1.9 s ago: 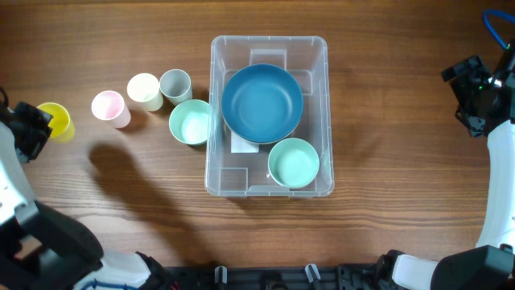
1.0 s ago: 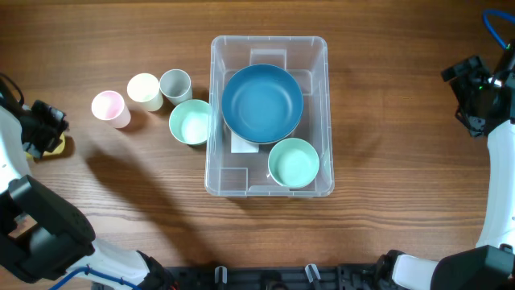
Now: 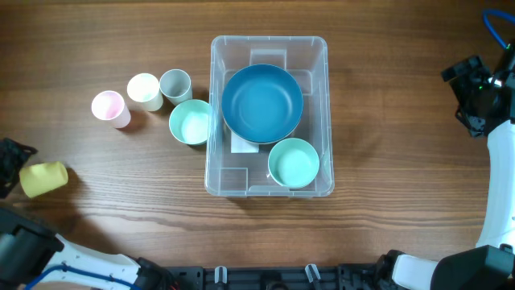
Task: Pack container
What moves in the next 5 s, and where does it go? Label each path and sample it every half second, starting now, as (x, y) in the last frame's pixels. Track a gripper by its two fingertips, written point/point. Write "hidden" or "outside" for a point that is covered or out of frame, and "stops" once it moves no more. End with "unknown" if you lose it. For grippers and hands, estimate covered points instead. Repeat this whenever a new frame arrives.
yellow cup: (43, 179) (49, 179) (52, 175) (86, 147) (151, 97) hidden (249, 165) (253, 165) (253, 165) (264, 168) (265, 168)
mint green bowl: (192, 122) (192, 122) (192, 122) (192, 122) (192, 122) (192, 122) (192, 122) (192, 122) (192, 122) (201, 143) (192, 107)
clear plastic bin: (270, 116) (270, 116) (270, 116) (270, 116) (270, 116) (270, 116) (270, 116) (270, 116) (270, 116) (280, 118) (281, 118)
mint green bowl: (293, 163) (293, 163) (293, 163) (293, 163) (293, 163) (293, 163) (293, 163) (294, 163) (294, 163) (305, 164) (306, 164)
robot's left gripper: (21, 174)/(36, 151) (34, 178)/(46, 156) (46, 171)/(51, 160) (52, 153)/(52, 153) (192, 94)/(192, 94) (244, 140)/(244, 140) (252, 152)/(263, 158) (176, 120)/(211, 122) (175, 138)/(194, 133) (182, 153)/(182, 153) (168, 116)/(168, 115)

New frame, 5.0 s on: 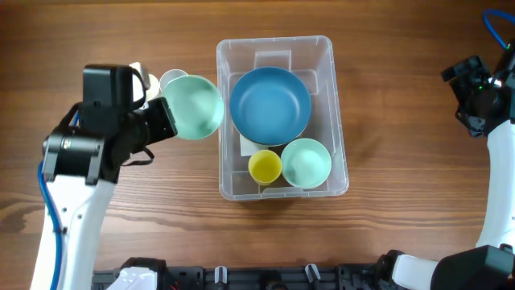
mint green bowl: (192, 107) (288, 142) (303, 157) (306, 160) stops
pink cup: hidden (111, 109) (111, 109) (111, 109) (111, 109) (111, 109) (112, 109) (103, 95) (239, 134) (262, 167) (265, 166)
robot's left gripper: (168, 116)/(168, 115) (274, 145)/(274, 145) (239, 125)/(256, 127) (280, 146)/(285, 148) (280, 151)/(283, 152) (133, 105)/(156, 96) (93, 125)/(107, 112) (92, 118)/(92, 118) (223, 133)/(224, 133) (233, 156)/(260, 165) (113, 105)/(149, 91)

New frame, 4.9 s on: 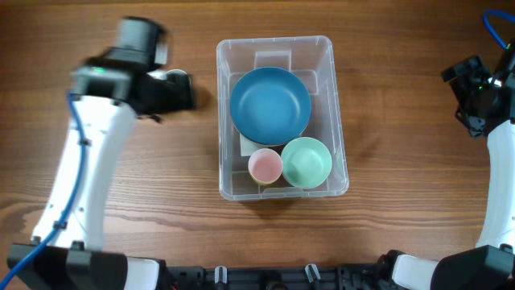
cream cup: hidden (147, 97) (162, 93) (230, 127) (266, 158) stops
grey cup: (176, 88) (176, 88) (176, 88) (176, 88) (176, 88) (177, 88) (179, 93) (225, 102) (268, 126) (265, 158) (265, 158)
robot's left gripper: (146, 104)/(190, 97) (124, 109)/(142, 98) (119, 103)/(119, 103) (236, 130)/(236, 130) (240, 157)/(260, 162) (132, 95)/(158, 84) (167, 98)/(169, 97) (164, 82)/(164, 82) (259, 136)/(259, 136) (237, 146)/(260, 152) (180, 107)/(229, 106)

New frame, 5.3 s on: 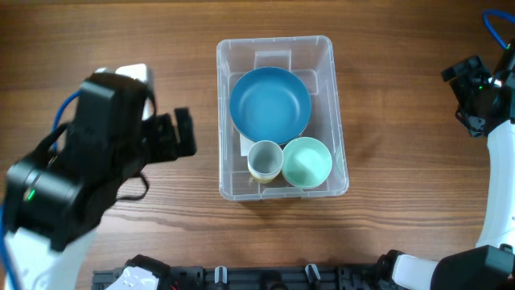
robot's left gripper: (137, 125)/(191, 119) (68, 162)/(128, 149) (120, 155)/(162, 142) (123, 175)/(160, 161) (126, 179)/(163, 165) stops
robot's right gripper: (453, 72)/(472, 112) (453, 72)/(472, 112) (453, 72)/(472, 112) (453, 72)/(472, 112) (453, 72)/(472, 112) (449, 71)/(471, 110) (408, 98)/(458, 107) (368, 160)/(412, 157) (364, 163)/(407, 161) stops

